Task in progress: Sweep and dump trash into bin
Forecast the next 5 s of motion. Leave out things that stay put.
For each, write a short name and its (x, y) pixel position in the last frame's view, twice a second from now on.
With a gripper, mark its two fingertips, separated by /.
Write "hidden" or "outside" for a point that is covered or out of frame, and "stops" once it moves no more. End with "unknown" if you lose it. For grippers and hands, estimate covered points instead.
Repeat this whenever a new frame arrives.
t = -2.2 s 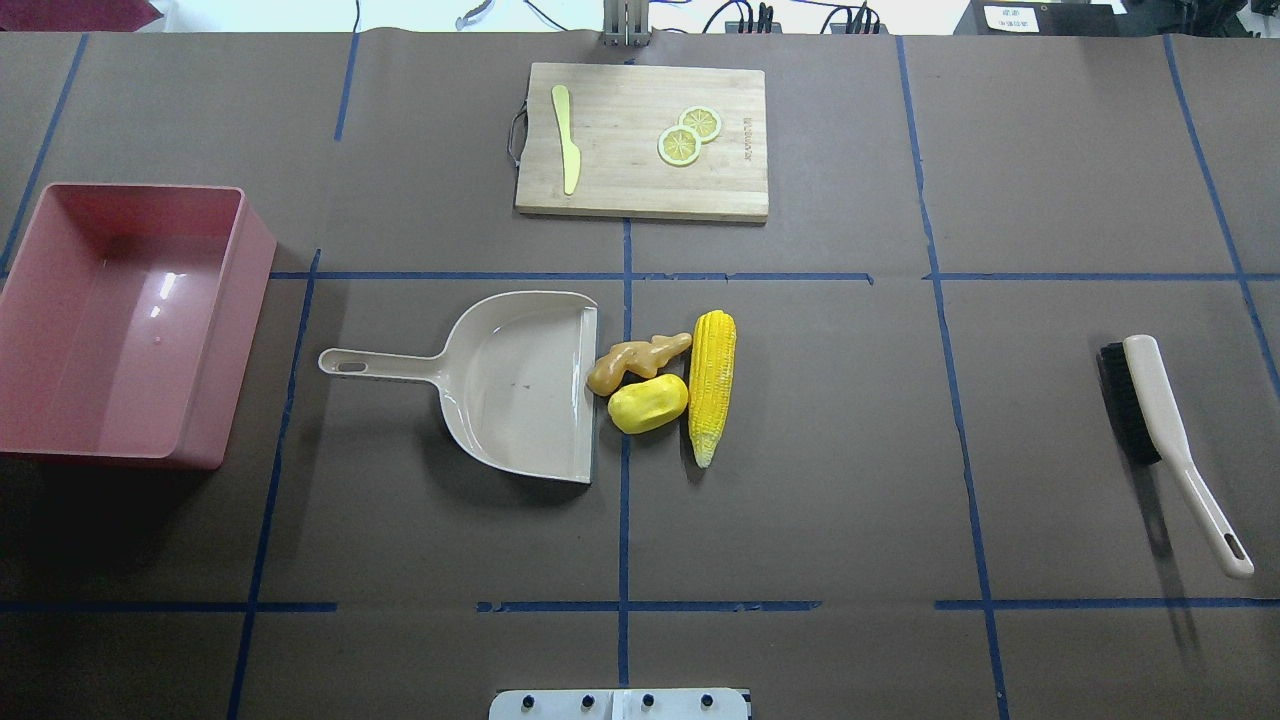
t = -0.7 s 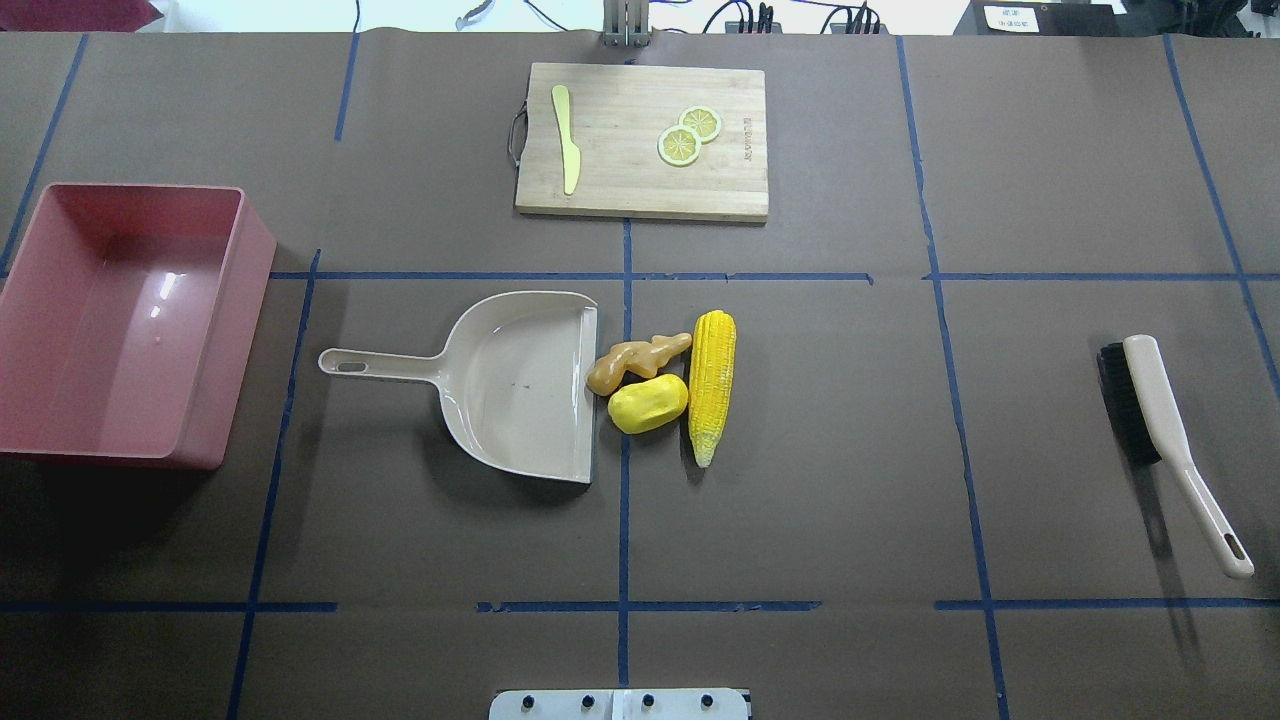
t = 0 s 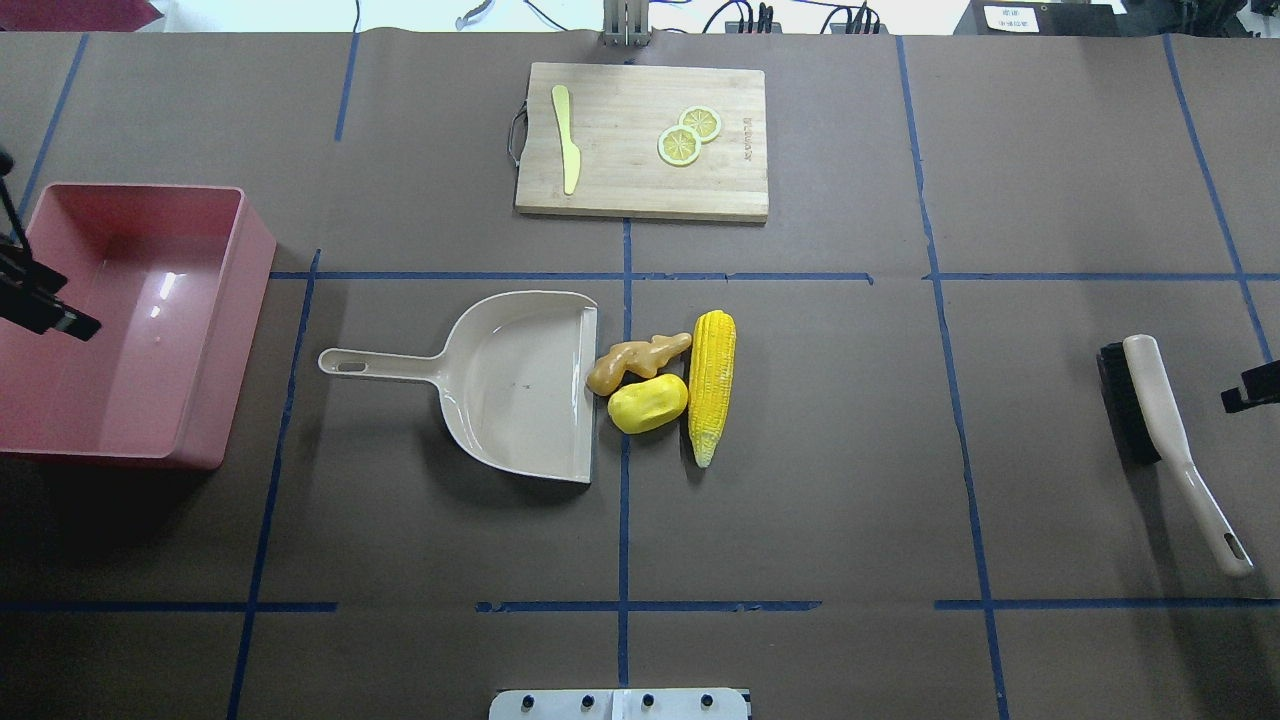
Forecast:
white brush with black bristles: (1164, 436) (1164, 436) (1163, 436) (1146, 429) (1129, 423) (1080, 410) (1064, 405) (1051, 402) (1038, 400) (1008, 396) (902, 390)
robot's left gripper: (59, 290)/(90, 331) (232, 306)/(257, 351) (256, 306)/(285, 354) (298, 305)/(328, 359) (378, 321)/(387, 393) (376, 311)/(369, 386) (398, 315)/(388, 391) (412, 345)/(399, 419) (407, 345)/(396, 412) (402, 350)/(394, 397) (401, 354)/(397, 379)
robot's right gripper: (1230, 403)/outside (1176, 458)/(1248, 457) (1149, 495)/(1222, 490) (1159, 512)/(1224, 508) (1152, 511)/(1173, 510) (1091, 493)/(1111, 493) (1069, 487)/(1089, 487) (1068, 485)/(1088, 485) (1068, 485)/(1088, 485) (993, 476)/(1013, 477) (890, 471)/(910, 474)

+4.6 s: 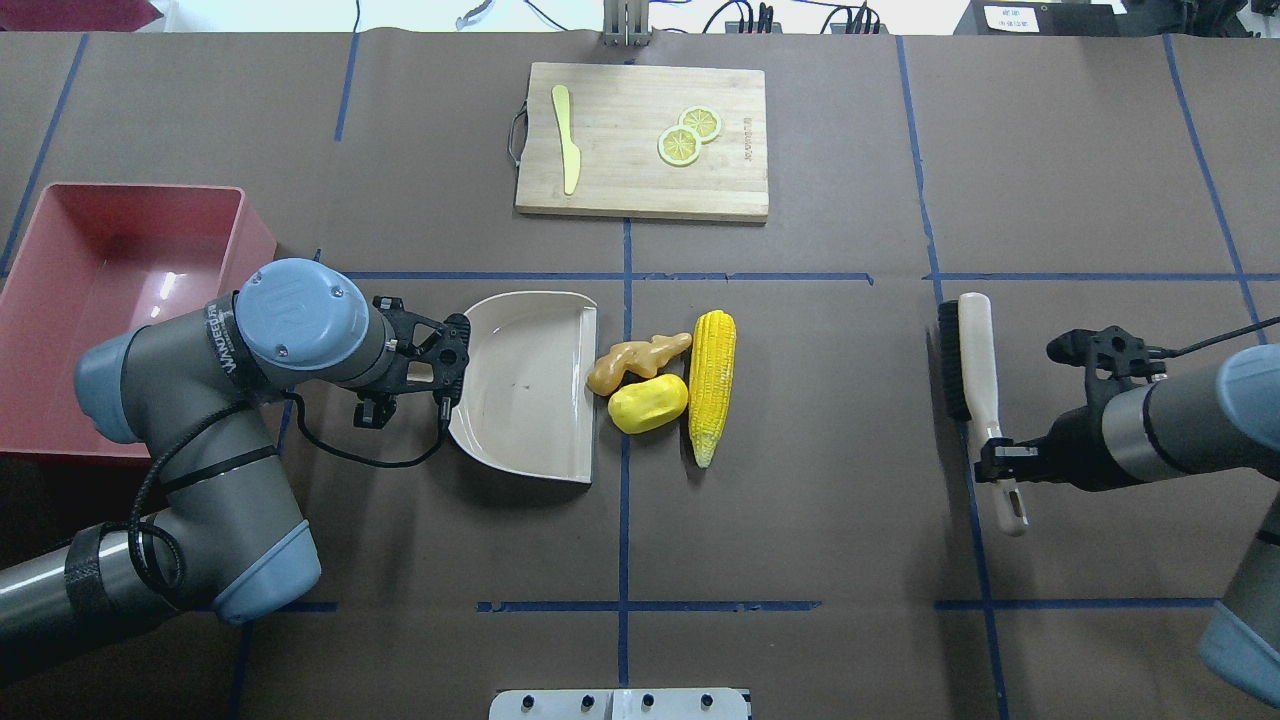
beige dustpan: (504, 382) (507, 379) (505, 374) (518, 374) (531, 374) (551, 375) (587, 378) (615, 380) (621, 380) (625, 380) (634, 371)
white brush with black bristles: (980, 394) (892, 392) (832, 401) (802, 423) (772, 444) (748, 456) (740, 443) (728, 435) (716, 437) (698, 436) (720, 409)
yellow corn cob: (710, 384) (710, 384) (710, 384) (711, 384) (712, 384) (709, 383) (702, 380) (691, 376) (676, 377) (661, 373) (669, 361)
tan ginger root: (636, 360) (636, 360) (636, 360) (643, 357) (649, 354) (653, 348) (652, 340) (644, 345) (630, 347) (615, 346) (619, 334)
yellow oval potato: (648, 404) (648, 404) (648, 404) (649, 404) (649, 404) (652, 407) (655, 420) (649, 431) (635, 432) (622, 429) (628, 419)
robot's left gripper: (402, 354)/(396, 391) (401, 353)/(397, 379) (395, 347)/(391, 372) (402, 343)/(398, 369) (418, 343)/(414, 368) (441, 355)/(439, 381) (482, 366)/(481, 392) (508, 374)/(507, 400) (515, 377)/(515, 403) (519, 376)/(520, 402) (530, 368)/(531, 394)
robot's right gripper: (971, 474)/(991, 476) (878, 473)/(899, 477) (815, 483)/(837, 487) (778, 508)/(801, 511) (758, 540)/(780, 542) (733, 541)/(756, 543) (727, 522)/(750, 524) (714, 517)/(737, 519) (695, 521)/(718, 523) (679, 522)/(702, 524) (706, 492)/(730, 496)

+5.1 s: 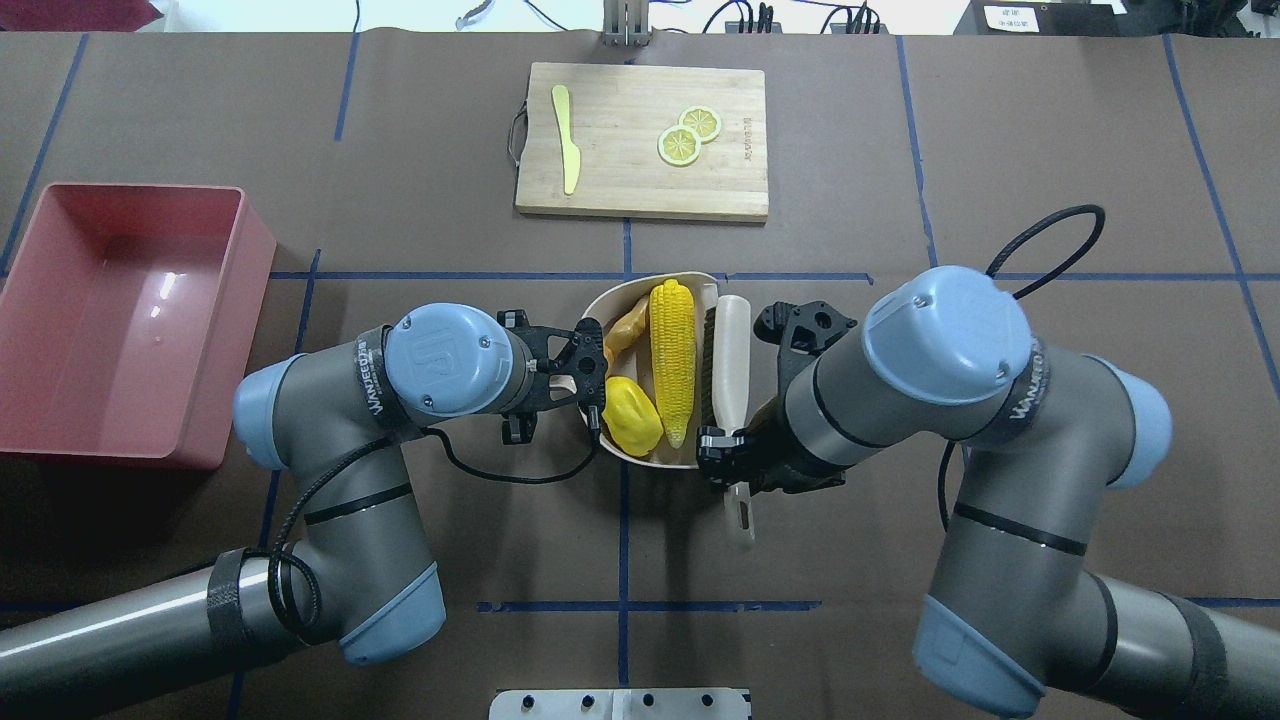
beige dustpan: (636, 368) (639, 332) (513, 270) (304, 217) (158, 196) (41, 185) (14, 196) (5, 196) (8, 196) (117, 165) (340, 242)
white brush with black bristles: (728, 400) (827, 354) (967, 315) (1080, 299) (1115, 304) (1140, 308) (1138, 308) (1136, 308) (1136, 308) (1168, 337) (1214, 358)
yellow corn cob: (672, 358) (664, 319) (542, 257) (334, 208) (181, 188) (63, 182) (107, 243) (199, 311) (209, 316) stops
tan ginger root: (622, 330) (607, 302) (477, 251) (263, 198) (115, 161) (7, 137) (37, 202) (101, 317) (151, 399) stops
yellow oval potato: (630, 416) (623, 382) (501, 325) (284, 274) (122, 246) (4, 226) hidden hidden (140, 352) (125, 320) (106, 304)
robot's left gripper: (532, 365)/(534, 391) (513, 330)/(517, 357) (363, 278)/(368, 306) (147, 220)/(149, 250) outside outside outside outside outside outside (227, 235)/(222, 262)
robot's right gripper: (723, 479)/(747, 483) (842, 428)/(866, 436) (972, 388)/(997, 396) (1081, 389)/(1106, 394) (1137, 398)/(1163, 401) (1141, 399)/(1166, 402) (1140, 400)/(1166, 402) (1138, 399)/(1163, 402) (1141, 401)/(1166, 404) (1173, 427)/(1198, 430) (1230, 451)/(1254, 452)

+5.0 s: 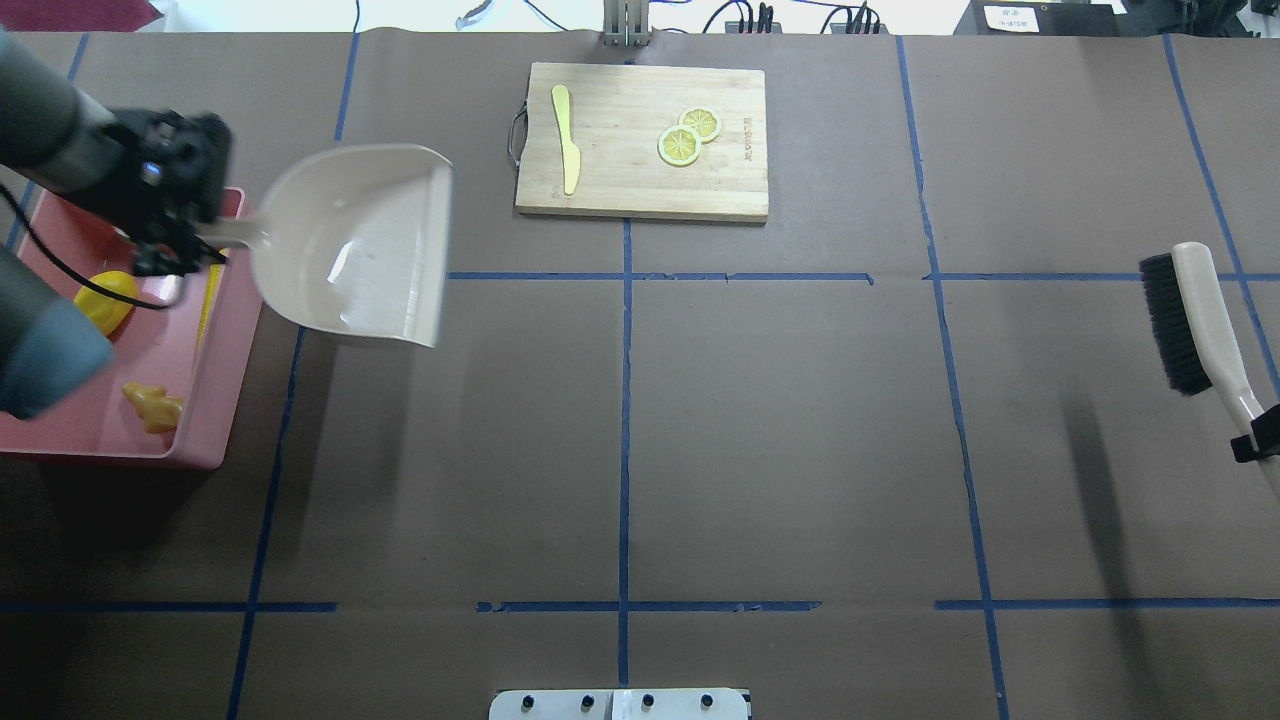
beige dustpan: (340, 242) (473, 337) (506, 361) (522, 373) stops
white brush with black bristles: (1214, 358) (1239, 374) (1242, 377) (1242, 379) (1243, 384) (1244, 389) (1238, 395) (1216, 419) (1203, 434) (1196, 440) (1189, 443)
robot's left gripper: (227, 235)/(222, 262) (367, 331)/(365, 357) (411, 358)/(409, 384) (416, 357)/(413, 383) (418, 357)/(415, 383) (407, 315)/(401, 376) (236, 220)/(245, 294) (91, 202)/(111, 277) stops
robot's right gripper: (1230, 451)/(1254, 452) (1275, 470)/outside outside (1277, 472)/outside (1275, 470)/outside (1278, 477)/outside (1273, 482)/outside (1251, 502)/(1273, 500) (1238, 521)/(1259, 519) (1230, 524)/(1251, 521) (1218, 524)/(1262, 517)

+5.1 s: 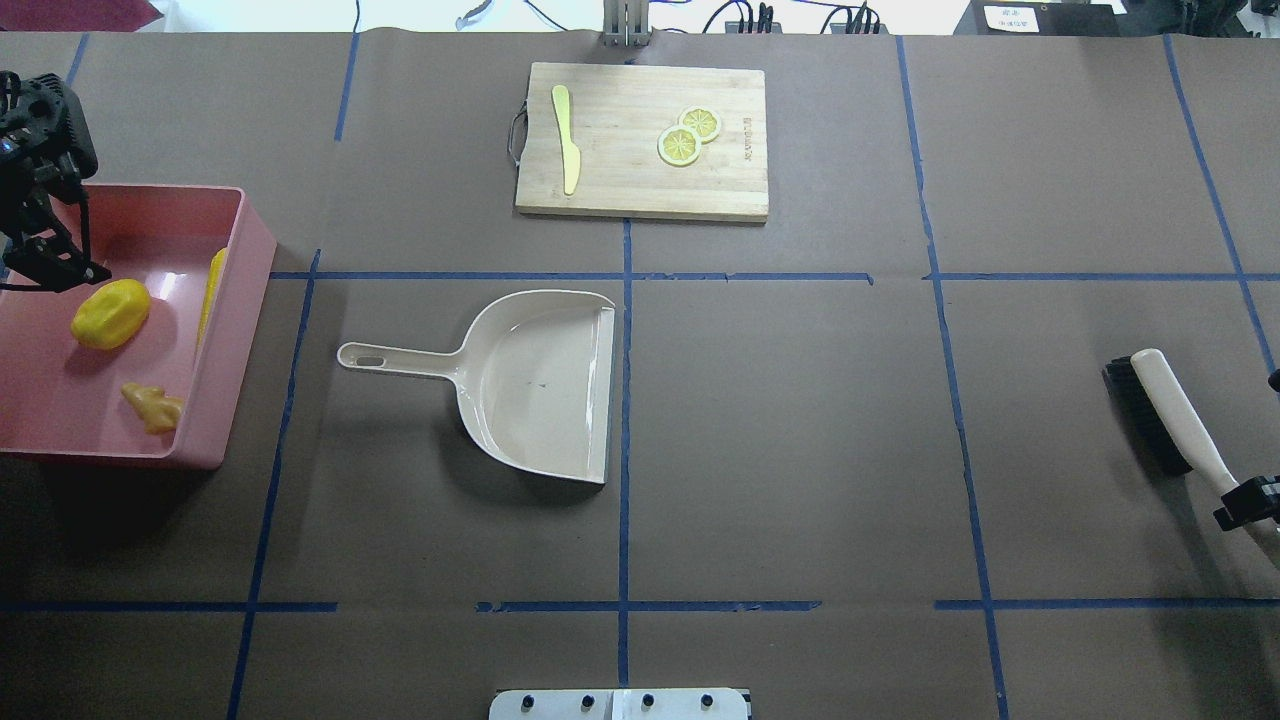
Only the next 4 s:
robot's left gripper: (76, 201)/(98, 274) outside outside outside outside outside outside outside outside
robot's right gripper: (1216, 518)/(1267, 511) (1275, 459)/outside outside outside outside outside stops

